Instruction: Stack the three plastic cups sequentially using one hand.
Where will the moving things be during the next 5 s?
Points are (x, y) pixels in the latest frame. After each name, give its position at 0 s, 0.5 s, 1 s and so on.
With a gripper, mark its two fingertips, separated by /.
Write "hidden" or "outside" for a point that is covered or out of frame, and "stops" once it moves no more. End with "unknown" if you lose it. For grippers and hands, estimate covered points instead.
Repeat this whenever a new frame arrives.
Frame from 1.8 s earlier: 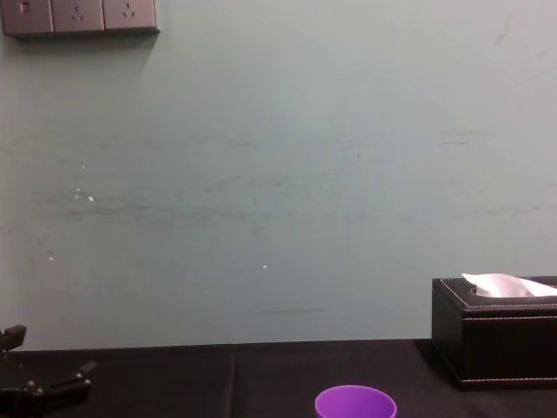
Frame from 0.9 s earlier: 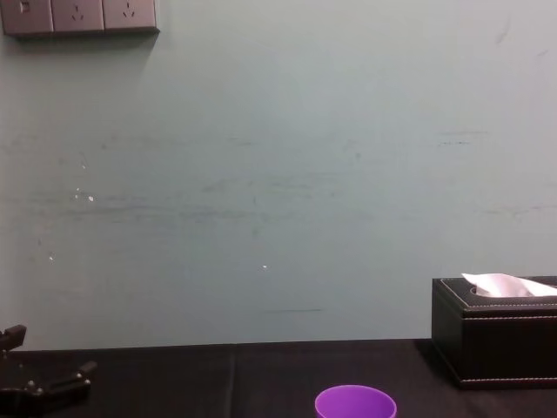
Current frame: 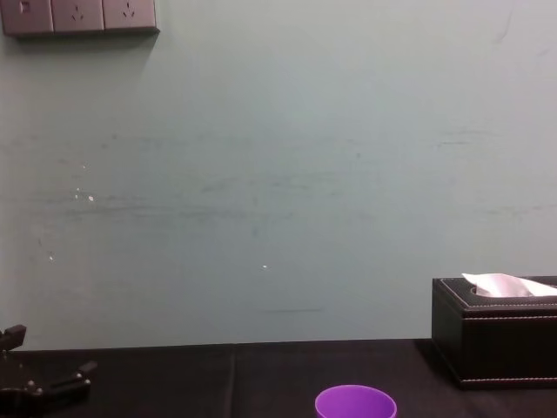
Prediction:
lime green plastic cup: hidden hidden hidden hidden hidden (537, 390) (497, 332) (420, 312) (386, 323) (375, 337) (371, 347)
right gripper: outside outside outside outside outside outside (488, 331)/(503, 307) (404, 307)/(426, 286) (368, 320)/(391, 299) (359, 335)/(380, 313) (354, 347)/(376, 324)

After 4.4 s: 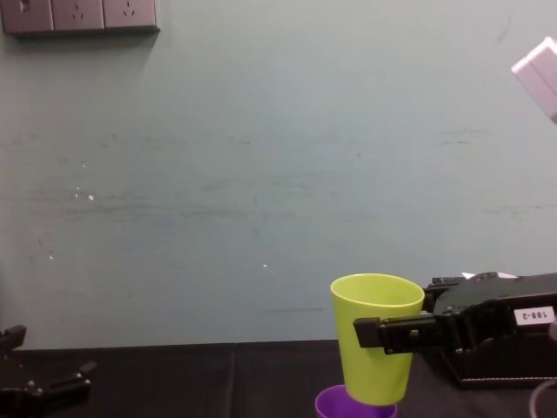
lime green plastic cup: (376, 335) (372, 345) (367, 355) (363, 365) (361, 367) (360, 369) (357, 384) (355, 398) stops
right gripper: (359, 333)/(381, 311) (355, 345)/(377, 322) (350, 356)/(372, 333) (346, 368)/(367, 344) (344, 372)/(366, 347) (343, 375)/(365, 350) (341, 378)/(376, 345) (339, 381)/(386, 339) (350, 379)/(396, 337) (402, 369)/(442, 326) (466, 382)/(502, 337)

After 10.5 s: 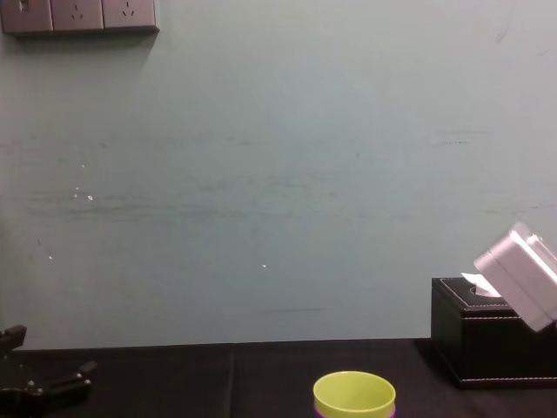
blue plastic cup: hidden hidden hidden hidden hidden (366, 312) (363, 322) (360, 334) (357, 350) (357, 362) (357, 378)
right gripper: outside outside outside outside outside (348, 315)/(371, 294) (346, 324)/(368, 303) (342, 336)/(365, 315) (339, 355)/(361, 333) (340, 370)/(362, 347) (340, 378)/(373, 347)

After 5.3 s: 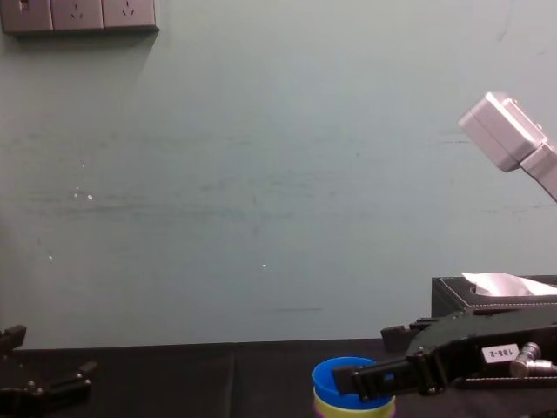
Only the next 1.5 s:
right gripper: (338, 381)/(386, 340) (340, 377)/(388, 336) (366, 356)/(417, 317) (440, 331)/(494, 293)

